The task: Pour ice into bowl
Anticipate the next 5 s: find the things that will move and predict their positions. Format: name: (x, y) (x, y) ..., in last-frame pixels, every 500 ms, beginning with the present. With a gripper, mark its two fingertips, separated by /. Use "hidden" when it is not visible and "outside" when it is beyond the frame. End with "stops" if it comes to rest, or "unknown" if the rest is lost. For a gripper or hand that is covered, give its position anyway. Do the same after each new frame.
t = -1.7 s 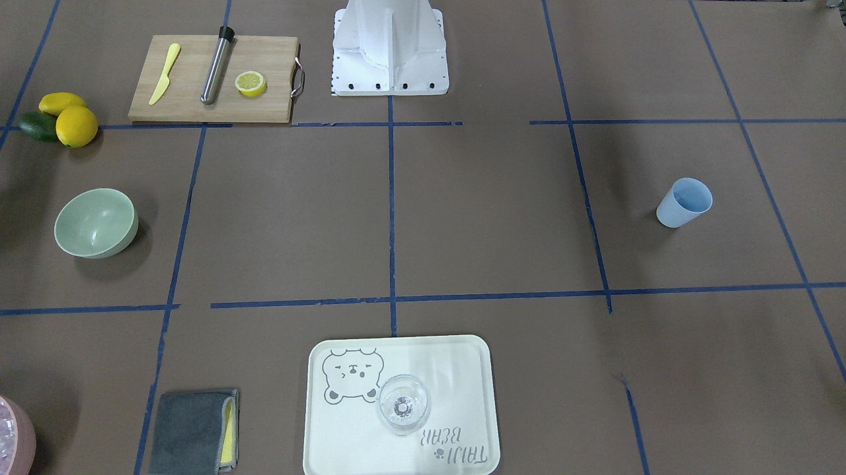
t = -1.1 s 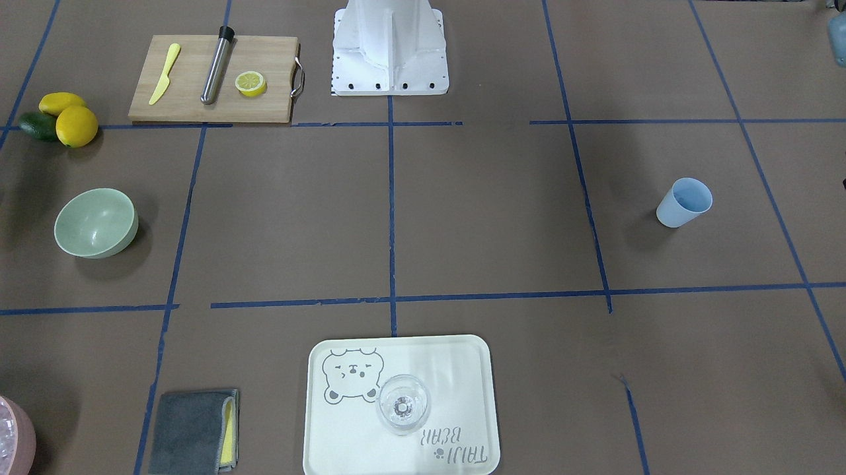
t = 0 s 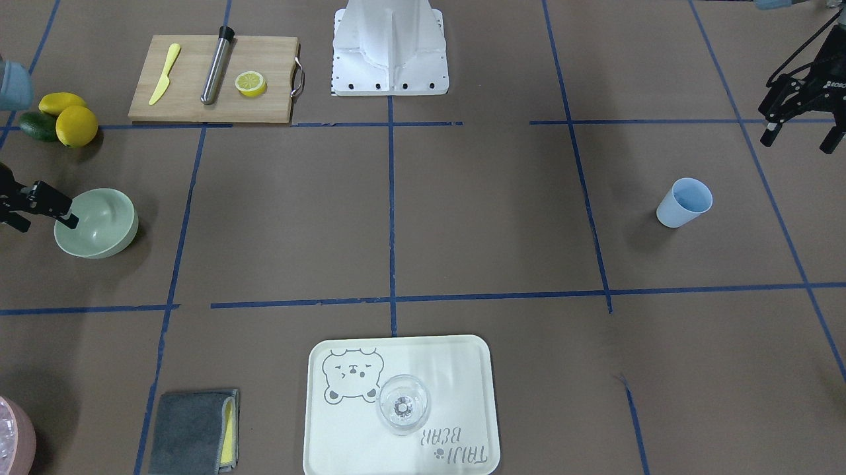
pale green bowl: (97, 223) (97, 223) (112, 219) (130, 214) (155, 209) (307, 199) (421, 202) (478, 207) (483, 211) (489, 215) (489, 215)
robot's left gripper: (823, 152)/(767, 145) (812, 154)/(757, 147) (797, 157)/(744, 149) (764, 160)/(713, 154) (737, 155)/(690, 152) (707, 159)/(665, 160) (693, 173)/(652, 175) (692, 182)/(651, 185) (696, 185)/(655, 188) (689, 194)/(649, 197) (690, 202)/(650, 206)
robot's right gripper: (75, 226)/(30, 229) (89, 221)/(47, 224) (85, 221)/(75, 222) (86, 211)/(85, 211) (131, 217)/(129, 217) (277, 203)/(274, 203) (402, 192)/(399, 192) (452, 214)/(450, 214) (460, 209)/(457, 209) (484, 198)/(445, 196) (492, 192)/(447, 191)

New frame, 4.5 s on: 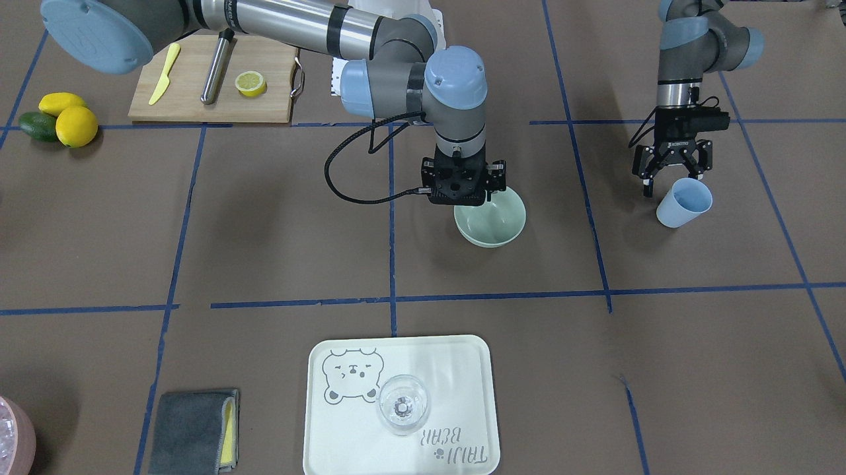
light blue cup: (683, 202) (683, 202) (683, 202) (681, 202) (666, 203) (651, 204) (634, 204) (596, 201) (582, 198) (567, 195) (546, 191)
ice cubes: hidden hidden hidden hidden hidden hidden (633, 208) (595, 203) (579, 202) (568, 201) hidden
robot's left gripper: (689, 194)/(649, 197) (691, 202)/(650, 206) (703, 206)/(660, 211) (699, 212)/(660, 217) (711, 222)/(677, 226) (688, 228)/(651, 229) (651, 218)/(610, 222) (614, 215)/(574, 215) (599, 210)/(561, 212) (584, 205)/(553, 210) (551, 197)/(535, 198)
robot's right gripper: (485, 198)/(445, 196) (492, 192)/(447, 191) (492, 192)/(446, 191) (491, 194)/(445, 193) (479, 192)/(431, 191) (416, 198)/(369, 196) (395, 205)/(349, 202) (374, 204)/(328, 202) (363, 200)/(317, 199) stops

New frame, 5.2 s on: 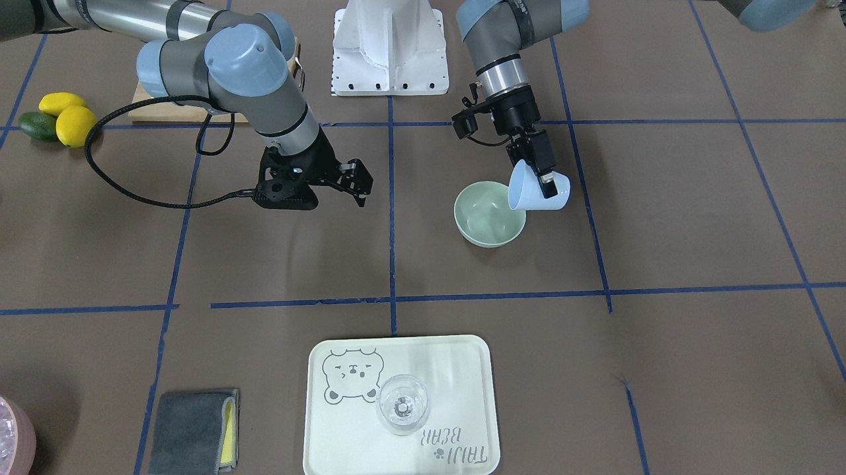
light blue cup: (537, 189) (551, 192) (550, 195) (550, 196) (549, 196) (546, 196) (544, 195) (570, 190) (603, 184) (637, 178) (664, 180)
ice cubes: hidden hidden (468, 211) (478, 217) (486, 222) stops
robot's left gripper: (552, 197)/(539, 197) (559, 200)/(556, 200) (557, 201)/(560, 201) (555, 202)/(561, 202) (554, 204)/(562, 203) (552, 203)/(552, 206) (557, 202)/(546, 209) (573, 197)/(551, 205) (605, 194)/(574, 203) (658, 191)/(621, 196) (680, 195)/(642, 195)

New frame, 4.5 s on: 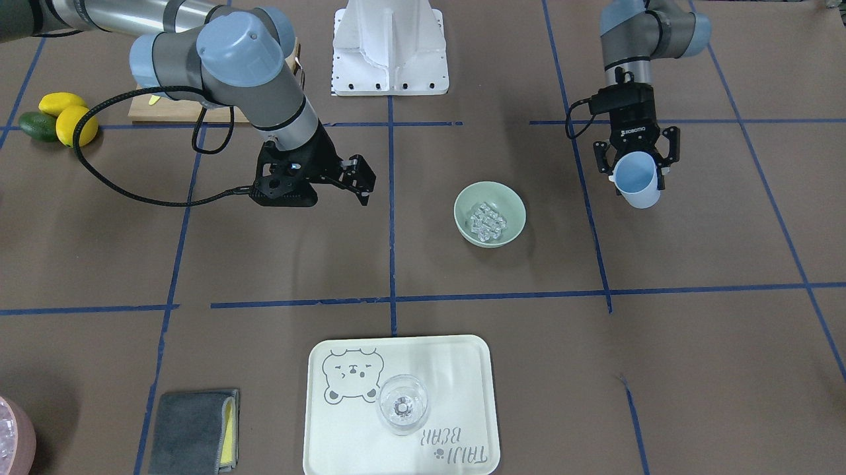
light blue cup: (637, 178) (665, 180) (687, 184) (700, 190) (703, 193) (699, 194) stops
robot's left gripper: (659, 191)/(621, 196) (681, 195)/(643, 195) (706, 199)/(667, 198) (716, 206)/(680, 206) (708, 210)/(674, 209) (701, 216)/(667, 214) (713, 207)/(672, 204) (720, 198)/(675, 192) (718, 194)/(673, 187) (754, 196)/(703, 189) (785, 199)/(729, 190)
robot's right gripper: (364, 202)/(316, 201) (365, 201)/(317, 200) (365, 200)/(317, 199) (366, 198)/(318, 198) (367, 195)/(319, 195) (368, 194)/(320, 194) (369, 193)/(321, 194) (376, 189)/(328, 190) (391, 183)/(343, 185) (437, 186)/(390, 187) (472, 207)/(426, 207)

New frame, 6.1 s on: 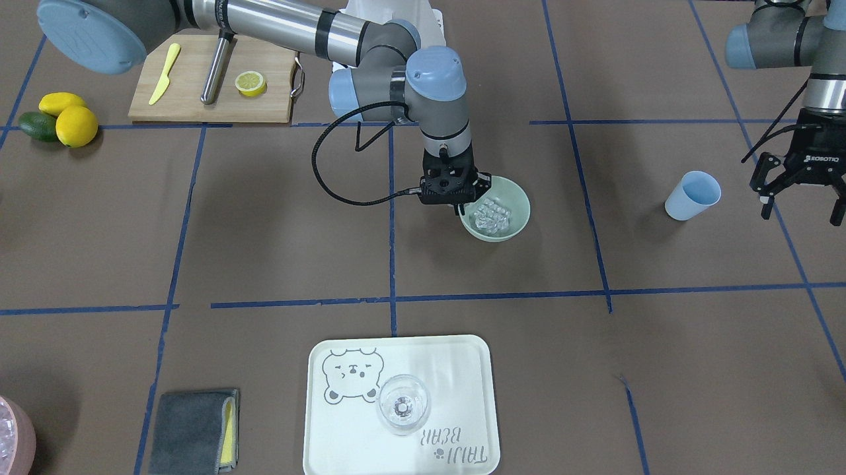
pale green bowl: (494, 208) (439, 192) (384, 176) (265, 192) (156, 210) (109, 210) (84, 213) stops
ice cubes: (492, 216) (439, 200) (386, 184) (274, 199) (171, 216) (126, 214) (101, 216) (95, 218) stops
robot's left gripper: (833, 225)/(768, 219) (839, 226)/(777, 218) outside/(835, 232) outside/(832, 211) outside/(824, 193) outside/(825, 192) outside/(824, 192) outside/(825, 192) outside/(840, 190) stops
robot's right gripper: (462, 212)/(457, 213) (447, 190)/(445, 190) (360, 176)/(357, 176) (241, 204)/(239, 204) (111, 214)/(108, 214) (73, 212)/(71, 212) (48, 213)/(38, 212) outside outside outside outside

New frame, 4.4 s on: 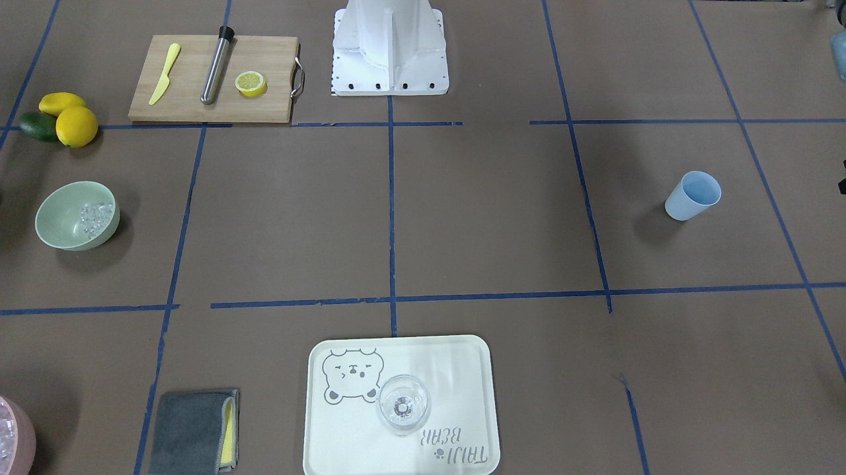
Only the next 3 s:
robot's left gripper: outside/(843, 190) outside/(843, 189) outside outside stops

